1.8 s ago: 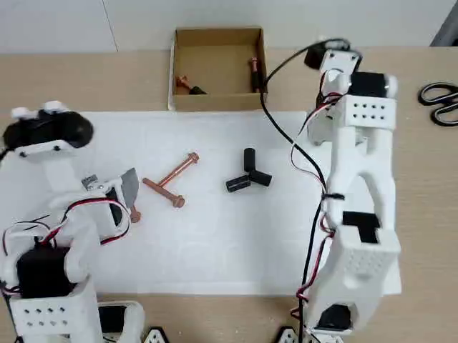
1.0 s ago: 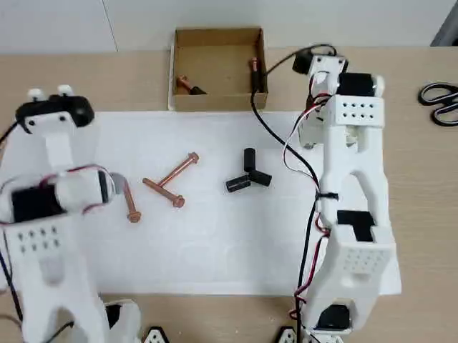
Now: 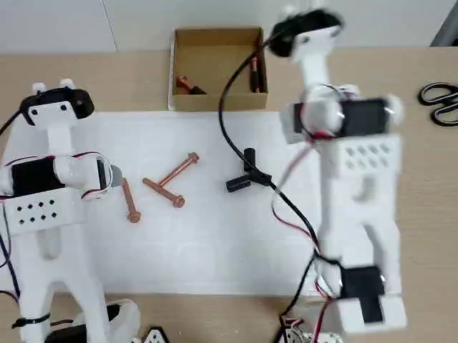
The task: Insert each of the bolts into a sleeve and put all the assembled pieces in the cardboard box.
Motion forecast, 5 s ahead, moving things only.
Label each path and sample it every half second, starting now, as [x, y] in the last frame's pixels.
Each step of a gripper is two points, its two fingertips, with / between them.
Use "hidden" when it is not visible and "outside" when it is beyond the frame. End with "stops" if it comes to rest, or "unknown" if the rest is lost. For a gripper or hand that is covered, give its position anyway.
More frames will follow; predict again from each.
black sleeve: [250, 159] [250, 159] [250, 159] [252, 159] [256, 159] [272, 155] [290, 149] [308, 143] [312, 141] stops
left gripper: [93, 179]/[121, 176] [93, 179]/[121, 176] [93, 179]/[121, 176] [93, 179]/[121, 176] [94, 179]/[122, 177] [109, 173]/[136, 176] [129, 165]/[153, 173] [148, 157]/[170, 171] [162, 154]/[182, 168] [174, 153]/[191, 165] [178, 151]/[191, 161]
right gripper: [295, 138]/[320, 133] [270, 147]/[293, 143] [245, 157]/[265, 153] [243, 159]/[261, 156] [249, 158]/[262, 156] [264, 153]/[278, 151] [282, 146]/[297, 146] [301, 140]/[315, 140] [304, 139]/[319, 139] stops

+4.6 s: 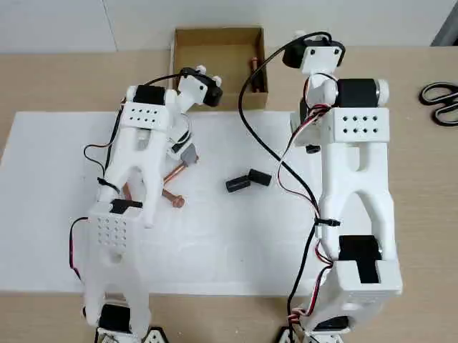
black sleeve: [312, 141] [312, 141] [312, 141] [312, 141] [328, 116] hidden hidden hidden hidden [266, 195] [256, 196]
copper bolt: [179, 169] hidden hidden hidden [178, 126] [166, 128] [145, 132] [140, 134] [154, 135] [182, 137] [176, 142]
left gripper: [175, 154]/[190, 165] [179, 150]/[192, 159] [182, 146]/[193, 154] [186, 143]/[194, 148] [181, 121]/[189, 125] [164, 116]/[174, 119] [139, 123]/[153, 123] [130, 125]/[146, 123] [144, 122]/[159, 121] [171, 123]/[187, 122] [161, 127]/[178, 124]
right gripper: [304, 139]/[319, 139] [304, 139]/[319, 139] [304, 139]/[319, 139] [304, 139]/[319, 139] [319, 116]/[337, 114] [323, 126]/[342, 122] [319, 157]/[338, 151] [295, 177]/[313, 169] [256, 184]/[275, 175] [254, 193]/[273, 183] [243, 194]/[263, 186]

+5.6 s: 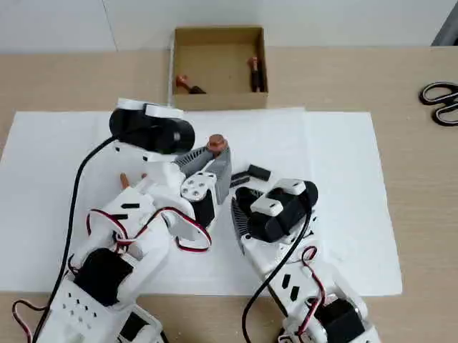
black sleeve: [245, 200] [244, 202] [243, 203] [242, 205] [241, 206] hidden hidden hidden hidden [249, 205] [276, 184]
copper bolt: [223, 159] [227, 162] [230, 164] [230, 168] [230, 177] [231, 183] [232, 189] [233, 194] [240, 201] [248, 198] [277, 176]
left gripper: [210, 148]/[226, 147] [214, 148]/[231, 148] [218, 149]/[234, 148] [219, 154]/[236, 154] [219, 166]/[236, 165] [221, 174]/[237, 174] [223, 181]/[239, 183] [225, 188]/[240, 191] [218, 188]/[243, 192] [177, 179]/[209, 186] [125, 176]/[159, 183]
right gripper: [234, 199]/[253, 191] [232, 202]/[251, 192] [230, 204]/[250, 193] [230, 207]/[250, 195] [230, 212]/[249, 198] [229, 213]/[248, 199] [229, 212]/[247, 199] [228, 212]/[246, 199] [232, 211]/[250, 199] [238, 206]/[257, 195] [266, 180]/[286, 174]

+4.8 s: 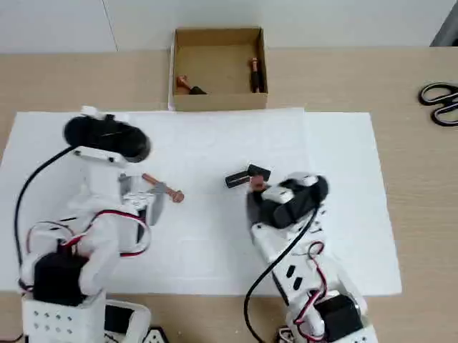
black sleeve: [258, 199] [304, 160] hidden hidden hidden hidden hidden hidden [243, 86] [243, 86] hidden
copper bolt: [258, 191] [304, 153] [285, 85] [248, 10] hidden hidden hidden [241, 76] [241, 76] [241, 76] hidden
left gripper: [130, 175]/[165, 183] [118, 178]/[151, 182] [117, 181]/[149, 184] [118, 184]/[150, 187] [118, 184]/[150, 187] [118, 184]/[150, 187] [118, 184]/[150, 187] [118, 184]/[150, 187] [118, 185]/[150, 189] [114, 186]/[147, 189] [107, 186]/[140, 188]
right gripper: [249, 197]/[268, 189] [293, 155]/[312, 151] [274, 88]/[293, 85] [240, 14]/[257, 12] [230, 41]/[245, 39] [230, 66]/[245, 63] [230, 62]/[250, 58] [232, 48]/[258, 43] [252, 16]/[284, 14] [275, 86]/[305, 80] [267, 136]/[286, 122]

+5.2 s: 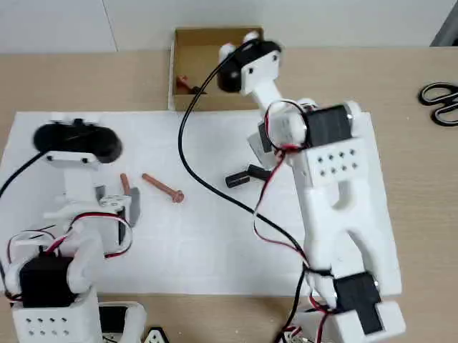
black sleeve: [259, 173] [259, 173] [259, 173] [260, 173] [263, 173] [273, 176] [283, 178] [284, 178] [283, 179] [285, 168] [287, 158]
right gripper: [263, 156]/[279, 139] [255, 169]/[269, 152] [251, 177]/[263, 161] [252, 177]/[263, 163] [255, 178]/[265, 165] [265, 178]/[276, 166] [274, 177]/[286, 167] [275, 177]/[287, 168] [276, 179]/[286, 171] [277, 170]/[288, 161] [279, 160]/[291, 151]

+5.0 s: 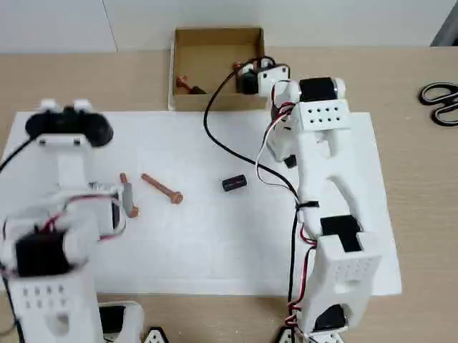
black sleeve: [287, 158] [291, 166] [291, 166] [291, 166] [291, 166] [291, 166] [291, 166] [291, 166] [291, 166] [296, 158] [309, 138]
copper bolt: [163, 188] [163, 188] [163, 188] [163, 185] [163, 183] hidden [172, 173] [170, 174] [171, 174] [168, 167] [161, 151]
left gripper: [96, 183]/[129, 184] [127, 171]/[146, 189] [152, 172]/[152, 196] [161, 177]/[161, 192] [170, 175]/[171, 184] [175, 160]/[181, 167] [170, 162]/[182, 165] [166, 166]/[181, 169] [168, 165]/[179, 167] [166, 155]/[175, 157] [157, 135]/[168, 136]
right gripper: [279, 160]/[291, 151] [283, 168]/[294, 158] [283, 168]/[294, 158] [283, 168]/[294, 158] [283, 168]/[294, 158] [283, 168]/[294, 158] [283, 168]/[294, 158] [283, 168]/[294, 158] [283, 168]/[294, 158] [288, 161]/[300, 150] [299, 142]/[316, 132]

